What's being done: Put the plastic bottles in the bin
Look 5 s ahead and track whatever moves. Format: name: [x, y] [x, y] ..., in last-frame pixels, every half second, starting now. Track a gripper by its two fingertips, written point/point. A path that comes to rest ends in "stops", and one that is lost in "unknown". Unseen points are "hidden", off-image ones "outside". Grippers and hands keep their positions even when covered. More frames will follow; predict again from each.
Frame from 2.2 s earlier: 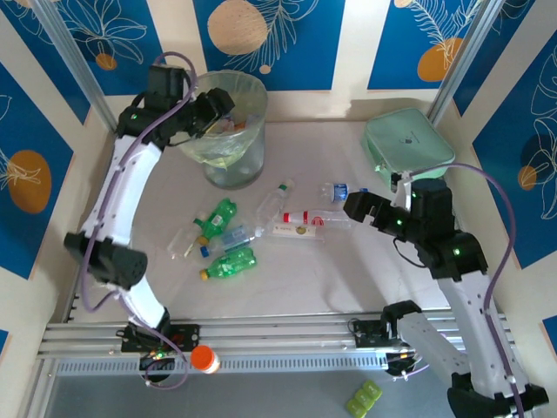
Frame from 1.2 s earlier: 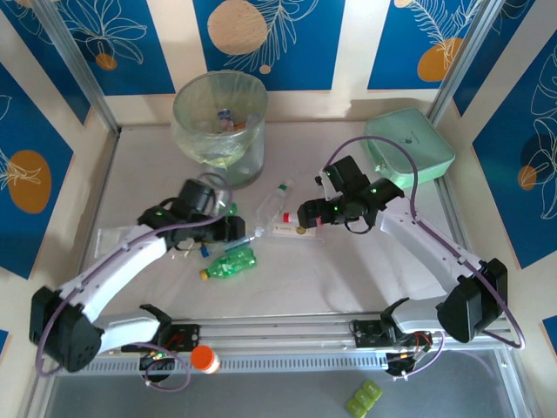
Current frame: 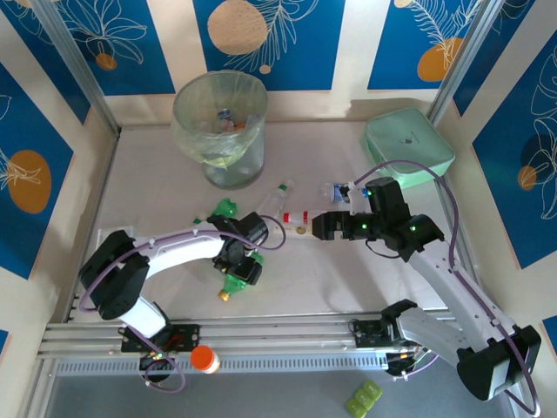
crumpled green bottle with yellow cap: [241, 274] [244, 275] [265, 248] [286, 236] [291, 232] [292, 224] [290, 221] [276, 194] [252, 150] [228, 106] [219, 108]
robot's left gripper: [231, 270]/[251, 279] [235, 271]/[251, 278] [260, 243]/[273, 250] [285, 235]/[292, 243] [288, 231]/[296, 241] [284, 225]/[296, 239] [285, 225]/[298, 239] [285, 224]/[297, 237] [272, 183]/[287, 192] [225, 113]/[242, 108] [206, 112]/[220, 101]
robot's right gripper: [313, 226]/[337, 224] [314, 224]/[338, 223] [311, 223]/[330, 223] [285, 228]/[300, 223] [288, 219]/[295, 216] [292, 208]/[300, 209] [294, 205]/[302, 210] [291, 204]/[305, 214] [323, 189]/[339, 197] [328, 197]/[349, 204] [324, 208]/[346, 217]

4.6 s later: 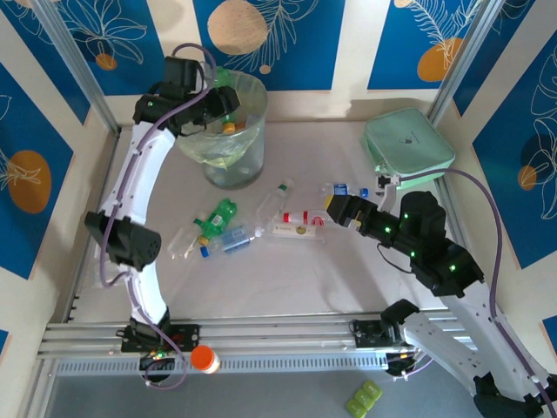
crumpled green bottle with yellow cap: [224, 98] [218, 111] [210, 125] [200, 126] stops
clear bottle with blue cap: [229, 241] [229, 241] [229, 241] [229, 241] [229, 241] [229, 241] [229, 242] [231, 253] [237, 262] [240, 265] [257, 254]
robot's left gripper: [219, 110]/[234, 102] [205, 115]/[219, 104] [199, 122]/[219, 107] [183, 113]/[207, 98] [170, 191]/[194, 180] [212, 229]/[238, 229] [221, 229]/[248, 233] [224, 243]/[253, 245] [227, 258]/[253, 264] [233, 261]/[247, 266] [261, 239]/[271, 246]
robot's right gripper: [327, 199]/[348, 206] [324, 208]/[346, 217] [322, 210]/[345, 219] [323, 213]/[346, 220] [322, 224]/[344, 230] [320, 229]/[342, 234] [320, 233]/[341, 237] [319, 232]/[341, 236] [318, 232]/[339, 236] [318, 234]/[339, 237] [310, 233]/[327, 232]

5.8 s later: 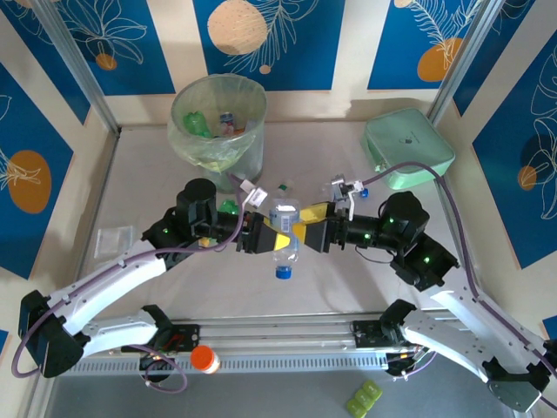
clear bottle with blue cap: [285, 236] [288, 242] [291, 239] [295, 231] [287, 213] [264, 172] [242, 131] [229, 114] [231, 125] stops
robot's left gripper: [288, 236]/[289, 242] [290, 242]/[290, 248] [291, 236]/[290, 249] [298, 240]/[299, 251] [296, 231]/[299, 239] [260, 132]/[276, 136] [220, 108]/[235, 105] [225, 123]/[243, 116] [217, 112]/[241, 103] [191, 142]/[218, 136] [195, 205]/[221, 204]
robot's right gripper: [291, 225]/[298, 213] [286, 223]/[293, 215] [296, 219]/[299, 214] [300, 213]/[305, 210] [306, 213]/[316, 208] [331, 214]/[348, 207] [328, 222]/[346, 216] [326, 225]/[345, 221] [326, 223]/[346, 218] [322, 224]/[342, 219] [319, 230]/[340, 225]

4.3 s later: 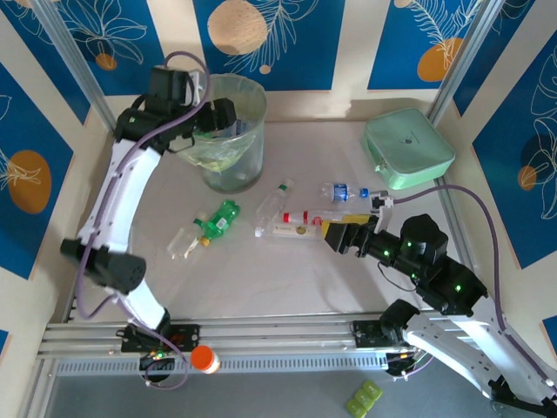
labelled green bottle with yellow cap: [220, 221] [220, 221] [220, 221] [220, 221] [225, 233] [232, 234] [247, 225] [261, 227] [268, 226] [273, 222] [269, 198]
robot's left gripper: [205, 119]/[231, 113] [191, 185]/[217, 182] [201, 216]/[229, 214] [212, 214]/[238, 211] [221, 231]/[240, 226] [226, 234]/[240, 230] [251, 213]/[264, 217] [273, 221]/[282, 233] [274, 218]/[284, 231] [276, 220]/[288, 236] [277, 228]/[286, 245]
robot's right gripper: [324, 222]/[344, 217] [320, 229]/[340, 224] [317, 231]/[337, 226] [323, 230]/[342, 224] [325, 227]/[344, 223] [324, 229]/[342, 225] [303, 224]/[322, 222] [274, 209]/[294, 207] [267, 211]/[280, 210] [280, 207]/[292, 207] [287, 206]/[297, 206]

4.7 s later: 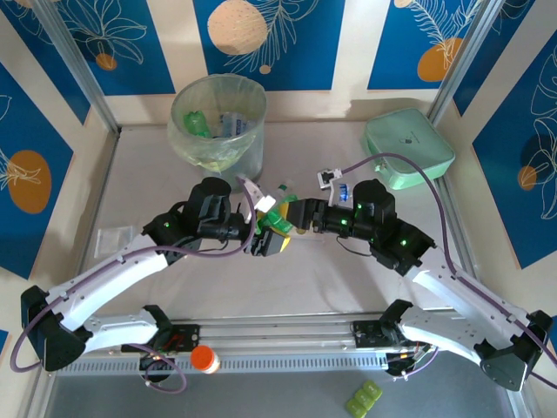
labelled green bottle with yellow cap: [276, 219] [265, 184] [254, 149] [241, 115] [223, 99] [229, 121] [227, 121] [213, 125] stops
clear bottle with white cap and green band: [186, 238] [186, 238] [186, 238] [186, 238] [186, 238] [186, 238] [186, 238] [186, 238] [187, 237] [192, 236] [202, 235]
robot's left gripper: [277, 222]/[289, 238] [277, 229]/[285, 243] [272, 209]/[283, 220] [231, 127]/[249, 124] [220, 117]/[235, 108] [222, 130]/[245, 116] [201, 110]/[228, 96] [188, 143]/[212, 134] [157, 227]/[184, 209] [173, 247]/[197, 228] [193, 249]/[220, 236]
robot's right gripper: [282, 207]/[293, 207] [287, 206]/[296, 207] [296, 205]/[314, 205] [315, 204]/[336, 205] [315, 213]/[337, 214] [316, 214]/[338, 216] [318, 214]/[340, 215] [319, 216]/[341, 217] [318, 227]/[339, 228] [312, 230]/[332, 230] [311, 230]/[330, 230]

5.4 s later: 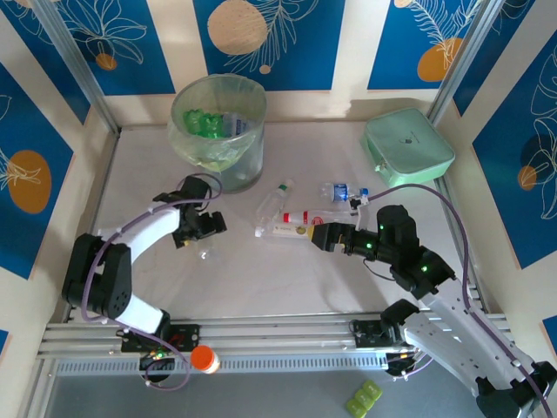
clear bottle with white cap and green band: [204, 234] [206, 233] [210, 229] [238, 220] [264, 214] [271, 174] [241, 96] [231, 104] [228, 107] [226, 110] [225, 111]
robot's left gripper: [190, 241]/[219, 231] [196, 239]/[215, 233] [202, 234]/[217, 229] [234, 222]/[247, 223] [262, 232]/[272, 241] [262, 178]/[276, 184] [236, 104]/[249, 95] [236, 111]/[245, 99] [231, 115]/[246, 92] [226, 82]/[237, 71] [237, 112]/[248, 104]
robot's right gripper: [310, 230]/[329, 230] [313, 231]/[332, 231] [313, 232]/[332, 232] [302, 231]/[320, 230] [293, 223]/[312, 221] [302, 216]/[322, 215] [314, 216]/[335, 218] [306, 229]/[328, 233] [308, 221]/[330, 223] [312, 217]/[335, 217] [316, 218]/[339, 219]

